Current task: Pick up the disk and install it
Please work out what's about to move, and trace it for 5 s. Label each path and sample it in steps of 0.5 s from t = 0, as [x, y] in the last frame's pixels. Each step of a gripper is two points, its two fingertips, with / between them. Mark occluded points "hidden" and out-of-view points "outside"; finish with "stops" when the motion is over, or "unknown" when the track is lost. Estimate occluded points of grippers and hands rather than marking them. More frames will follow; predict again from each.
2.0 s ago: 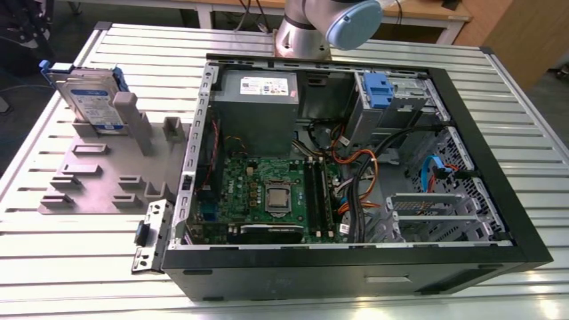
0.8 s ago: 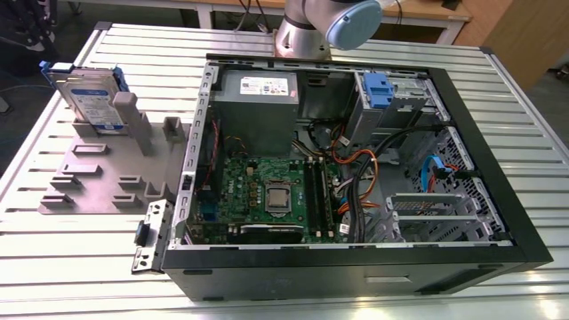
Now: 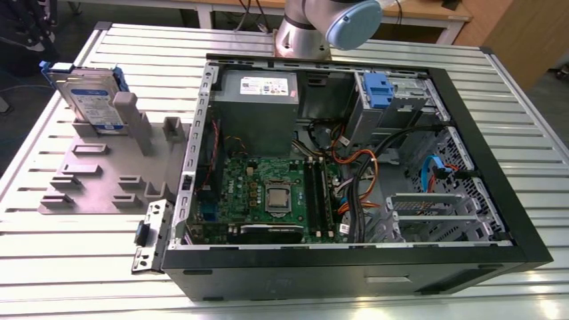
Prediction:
gripper: [58, 61]/[57, 61] [58, 61]/[57, 61] [61, 59]/[55, 64] [62, 57]/[53, 66] [64, 55]/[50, 68] [65, 53]/[48, 69] [67, 51]/[47, 70] [70, 55]/[50, 75] [72, 57]/[54, 78] [72, 60]/[55, 81] [71, 63]/[56, 84]

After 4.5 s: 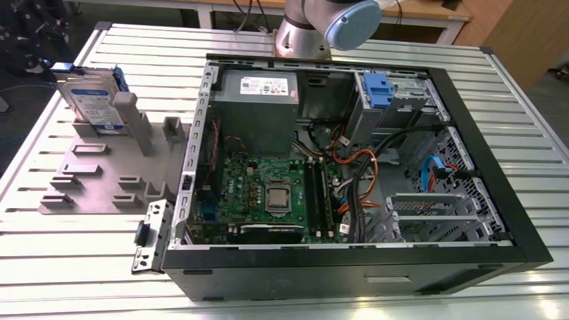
gripper: [72, 60]/[55, 81] [71, 63]/[56, 84] [71, 63]/[56, 84] [71, 63]/[56, 84] [71, 63]/[56, 84] [71, 64]/[57, 86] [73, 67]/[60, 88] [73, 71]/[63, 89] stops

